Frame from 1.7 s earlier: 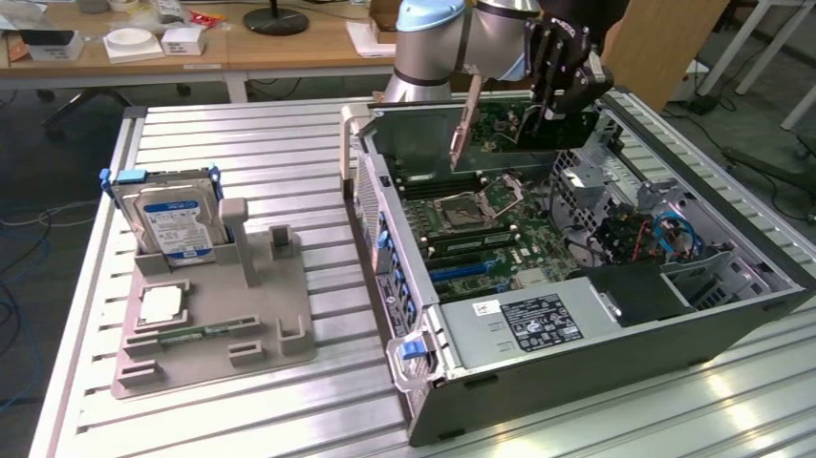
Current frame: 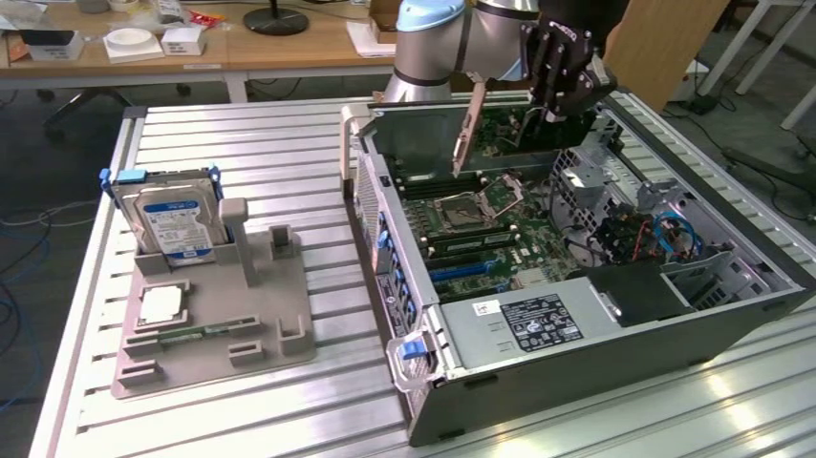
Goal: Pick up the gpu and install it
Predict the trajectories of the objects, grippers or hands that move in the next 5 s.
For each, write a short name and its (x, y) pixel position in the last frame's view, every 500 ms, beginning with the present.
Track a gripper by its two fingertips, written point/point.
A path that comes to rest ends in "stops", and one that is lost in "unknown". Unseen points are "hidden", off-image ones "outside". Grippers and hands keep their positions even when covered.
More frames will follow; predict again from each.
graphics card: (523, 130) (523, 131) (523, 133) (523, 135) (522, 136) (521, 138) (520, 139) (520, 140) (519, 142) stops
gripper: (533, 129)/(541, 138) (533, 131)/(541, 140) (533, 133)/(540, 142) (532, 135)/(540, 144) (532, 138)/(539, 147) (532, 138)/(539, 147) (531, 139)/(538, 148) (531, 140)/(538, 149) (530, 142)/(537, 151) stops

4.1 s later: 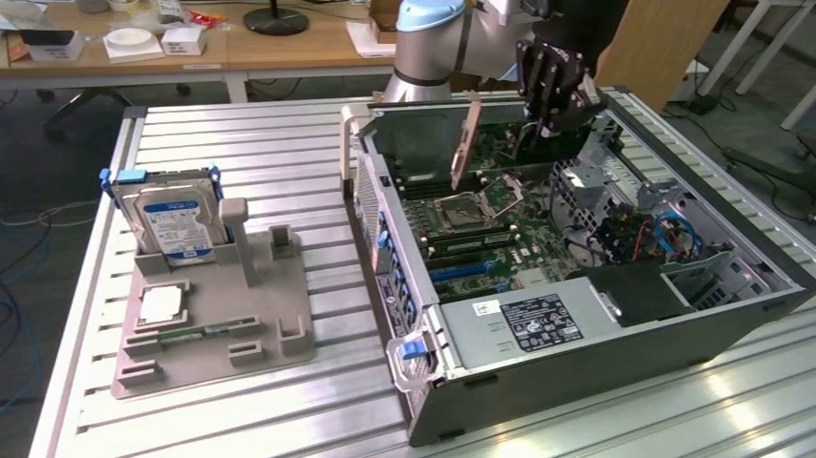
graphics card: (519, 142) (518, 145) (516, 147) (515, 149) (515, 150) (515, 151) (515, 151) (512, 153) (510, 154) stops
gripper: (530, 143)/(537, 152) (529, 145)/(536, 154) (528, 147)/(535, 156) (527, 150)/(534, 159) (526, 152)/(533, 161) (526, 153)/(533, 162) (526, 153)/(533, 162) (523, 154)/(530, 163) (519, 155)/(526, 164) stops

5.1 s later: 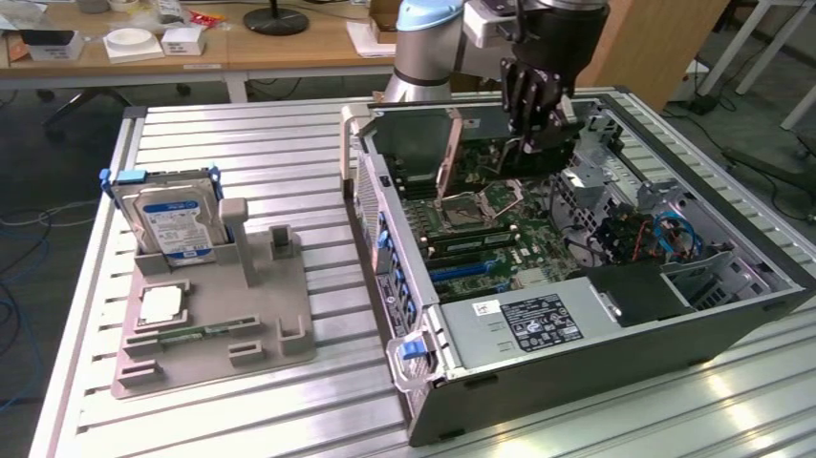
graphics card: (504, 156) (501, 158) (499, 160) (496, 162) (493, 164) (494, 166) (494, 168) (492, 170) (490, 172) (488, 175) (487, 179)
gripper: (515, 157)/(521, 166) (513, 161)/(519, 170) (512, 163)/(518, 172) (507, 164)/(513, 173) (503, 164)/(509, 174) (504, 166)/(510, 175) (505, 168)/(511, 178) (503, 170)/(509, 179) (501, 172)/(507, 181) (500, 175)/(505, 184) (498, 178)/(504, 187)

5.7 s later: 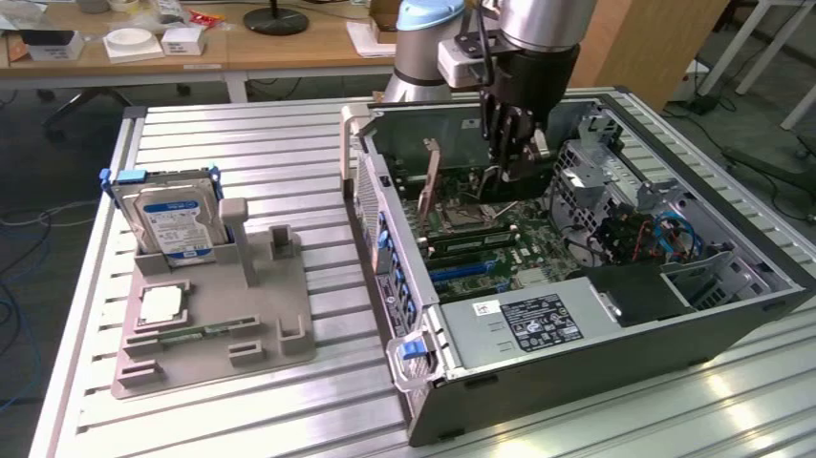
graphics card: (483, 184) (482, 188) (480, 191) (478, 193) (477, 194) (476, 195) (476, 196) (476, 198) stops
gripper: (495, 183)/(501, 193) (493, 187)/(499, 197) (491, 190)/(496, 199) (488, 191)/(494, 201) (486, 192)/(492, 202) (486, 193)/(491, 203) (485, 195)/(491, 204) (486, 196)/(491, 206) (487, 198)/(492, 208) stops

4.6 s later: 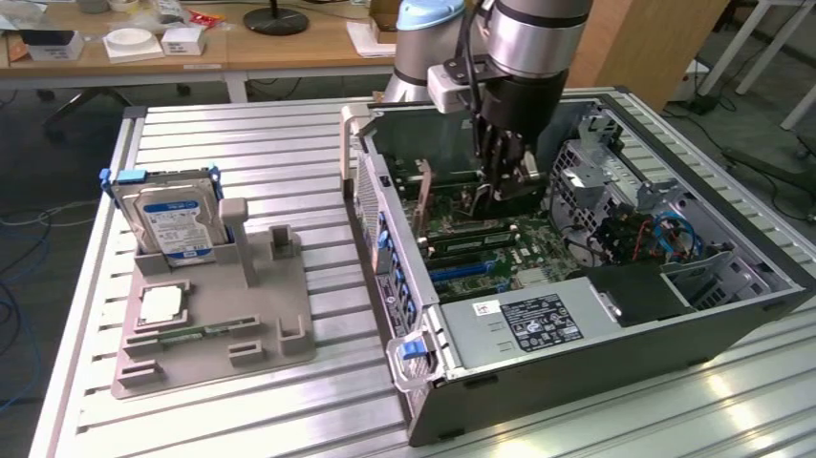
graphics card: (477, 201) (478, 203) (478, 204) (478, 206) (478, 207) (478, 209) (478, 211) (478, 213) stops

